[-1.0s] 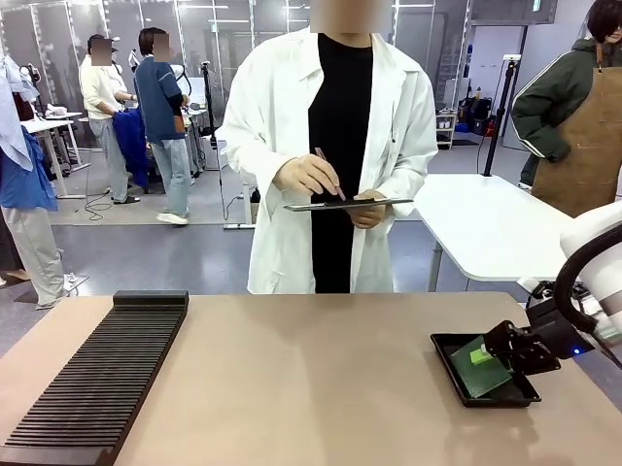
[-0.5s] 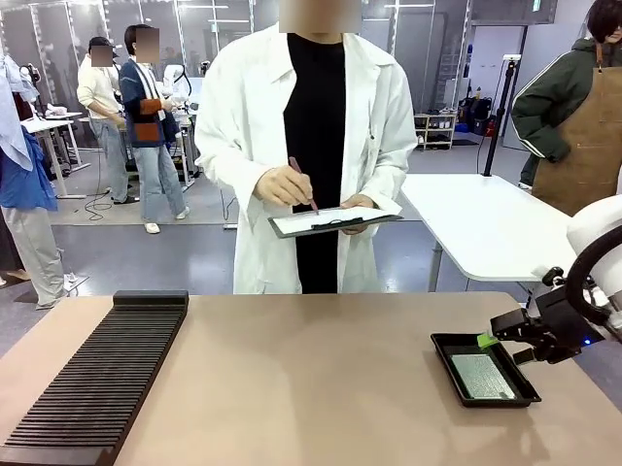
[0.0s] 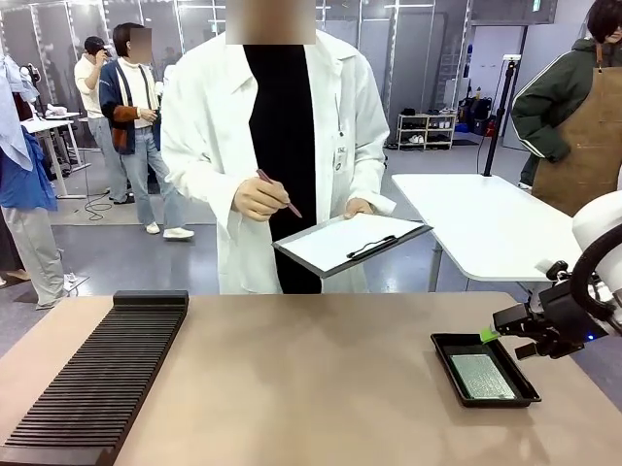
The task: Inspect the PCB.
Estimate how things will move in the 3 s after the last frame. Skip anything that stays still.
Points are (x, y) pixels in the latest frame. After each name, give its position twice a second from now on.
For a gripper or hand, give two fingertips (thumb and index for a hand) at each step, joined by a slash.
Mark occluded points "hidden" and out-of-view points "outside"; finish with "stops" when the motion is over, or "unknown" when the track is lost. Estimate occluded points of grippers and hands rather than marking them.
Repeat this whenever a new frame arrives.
clipboard with white paper: (350, 243) (343, 249) (317, 234) (292, 219) (300, 218) (308, 217) (313, 217)
pink pen: (279, 193) (276, 197) (278, 194) (281, 191) (288, 193) (296, 196) (300, 197)
hand on the left: (282, 192)/(289, 202) (279, 195)/(286, 206) (284, 194)/(290, 203) (289, 192)/(294, 200) (300, 197)/(300, 204) (312, 203)/(306, 209) (319, 206)/(310, 212)
hand on the right: (346, 217)/(350, 234) (339, 220)/(343, 237) (335, 214)/(336, 231) (331, 208)/(329, 225) (339, 207)/(335, 223) (346, 207)/(340, 221) (350, 207)/(343, 220)
robot's right gripper: (515, 355)/(483, 338) (515, 356)/(483, 338) (515, 356)/(483, 338) (548, 338)/(522, 305) outside outside outside

